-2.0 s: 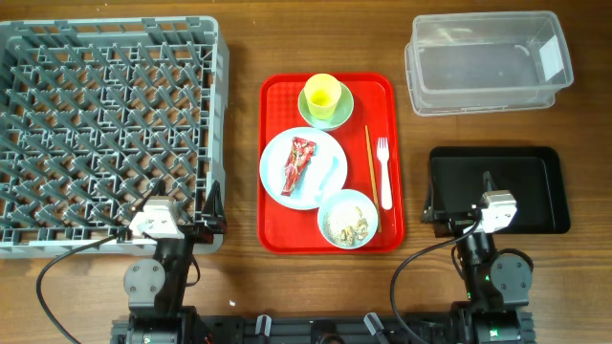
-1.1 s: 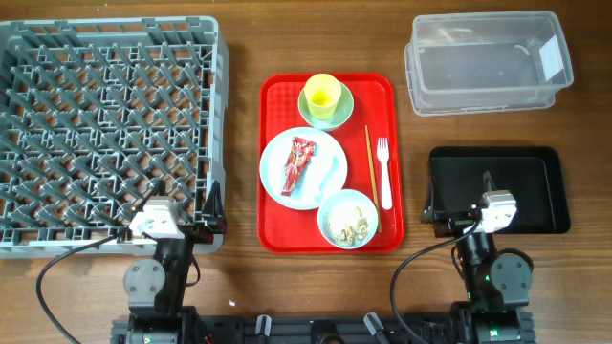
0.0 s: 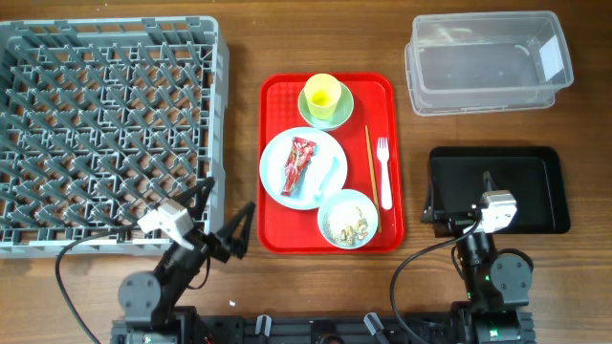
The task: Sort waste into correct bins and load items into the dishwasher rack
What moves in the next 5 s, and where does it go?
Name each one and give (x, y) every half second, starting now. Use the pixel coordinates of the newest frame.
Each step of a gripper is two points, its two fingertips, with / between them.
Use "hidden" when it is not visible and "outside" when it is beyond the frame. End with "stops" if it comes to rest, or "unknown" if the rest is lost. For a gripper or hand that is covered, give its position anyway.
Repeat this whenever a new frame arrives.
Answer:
robot's left gripper: (212, 178)/(249, 201) (215, 170)/(252, 196) (204, 143)/(243, 129) (73, 212)/(94, 158) stops
robot's right gripper: (432, 176)/(483, 172) (432, 176)/(483, 172) (432, 176)/(483, 172) (423, 178)/(460, 169) (443, 147)/(478, 135) (366, 115)/(411, 99) (308, 132)/(349, 135) (319, 142)/(362, 156) (305, 149)/(338, 158) (313, 161)/(333, 168) (326, 168)/(327, 168)

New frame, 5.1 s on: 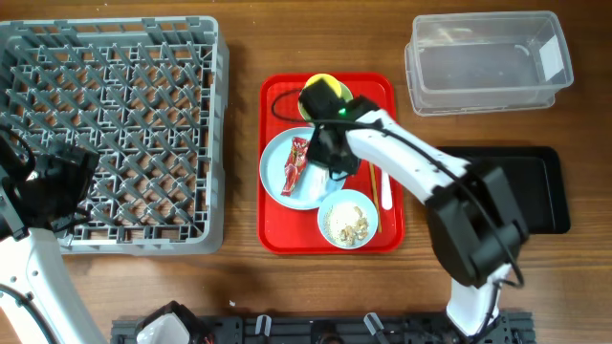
crumpled white napkin: (319, 173) (399, 68) (466, 25) (460, 55) stops
red wrapper: (297, 164) (297, 164) (297, 164) (297, 164) (297, 165) (297, 167) (310, 147) (440, 68) (481, 58) (492, 68) (492, 68)
robot's right gripper: (327, 161)/(328, 161) (431, 41)/(431, 42) outside/(501, 24) (402, 3)/(426, 24) (279, 148)/(311, 154) (287, 173)/(307, 178) (303, 167)/(303, 168) (482, 8)/(488, 17) (463, 5)/(489, 39) (409, 129)/(449, 147) (339, 138)/(386, 145)

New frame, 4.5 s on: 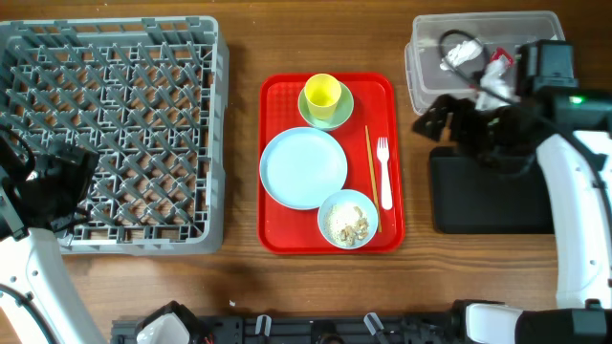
light blue bowl: (347, 219) (347, 219) (347, 219) (347, 219) (347, 219) (347, 219) (347, 219) (347, 219) (350, 215) (384, 194) (481, 162)
rice and food scraps: (348, 225) (348, 225) (348, 225) (348, 225) (348, 225) (348, 225) (348, 225) (348, 225) (351, 222) (384, 201) (482, 169)
robot's right gripper: (409, 129)/(449, 147) (339, 138)/(386, 145) (315, 117)/(360, 122) (303, 101)/(347, 106) (370, 119)/(410, 132) (373, 158)/(398, 164) (299, 220)/(334, 212) (308, 224)/(327, 221) (323, 223)/(323, 223) (352, 190)/(352, 190) (469, 137)/(469, 137)

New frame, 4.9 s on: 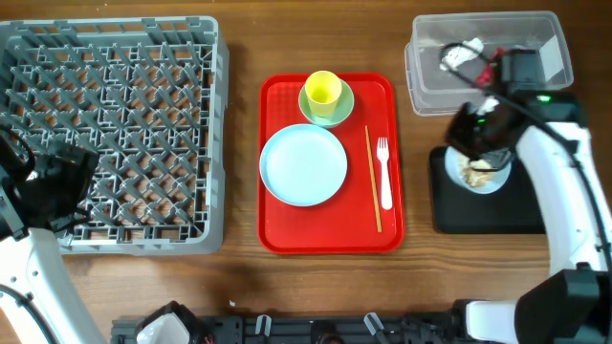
light blue bowl: (477, 163) (495, 158) (513, 153) (508, 156) (506, 158) (500, 160) (498, 157) (497, 163) (497, 158) (502, 155) (511, 144)
rice and food scraps: (477, 169) (499, 167) (521, 165) (514, 187) (511, 191) stops
robot's right gripper: (454, 142)/(454, 143) (491, 137)/(491, 138) (518, 132)/(518, 132) (515, 136)/(515, 136) (516, 136)/(516, 136) (510, 138)/(510, 139) (508, 138)/(508, 138) (511, 147)/(510, 147) (516, 140)/(516, 140) (519, 140)/(519, 140) (534, 128)/(534, 128)

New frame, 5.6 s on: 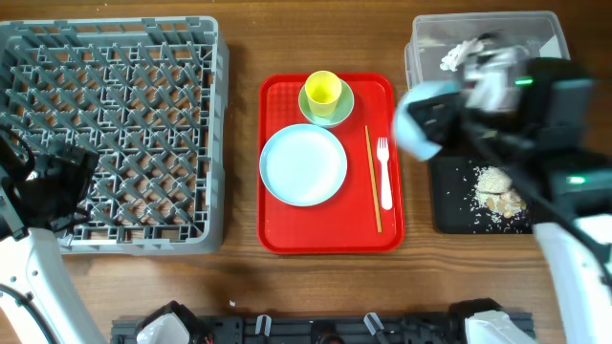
light blue bowl: (426, 119) (284, 160) (275, 157) (282, 157) (282, 157) (282, 157) (282, 157) (282, 157) (285, 147) (289, 131) (196, 102)
robot's left gripper: (70, 214)/(89, 159) (70, 214)/(89, 159) (70, 214)/(89, 160) (70, 214)/(89, 159) (168, 176)/(186, 132) (282, 183)/(331, 180) (293, 156)/(317, 160) (297, 159)/(317, 165) (303, 167)/(307, 168) (318, 141)/(318, 141) (176, 72)/(176, 72)
robot's right gripper: (402, 109)/(403, 109) (266, 167)/(268, 166) (287, 145)/(319, 145) (523, 84)/(566, 124) (494, 95)/(531, 129) stops

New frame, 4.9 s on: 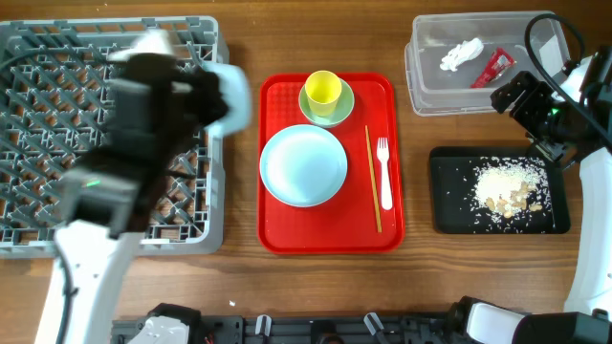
light blue bowl: (224, 99) (112, 109) (105, 103) hidden hidden hidden (103, 105) hidden hidden hidden (104, 96)
robot's left gripper: (217, 79)/(217, 79) (121, 84)/(120, 78) (126, 103)/(146, 88) (98, 93)/(128, 84) (121, 98)/(151, 92) (127, 103)/(127, 103) (114, 64)/(114, 64) (109, 108)/(138, 97) (127, 98)/(135, 96) (121, 104)/(122, 104) (121, 64)/(121, 64)

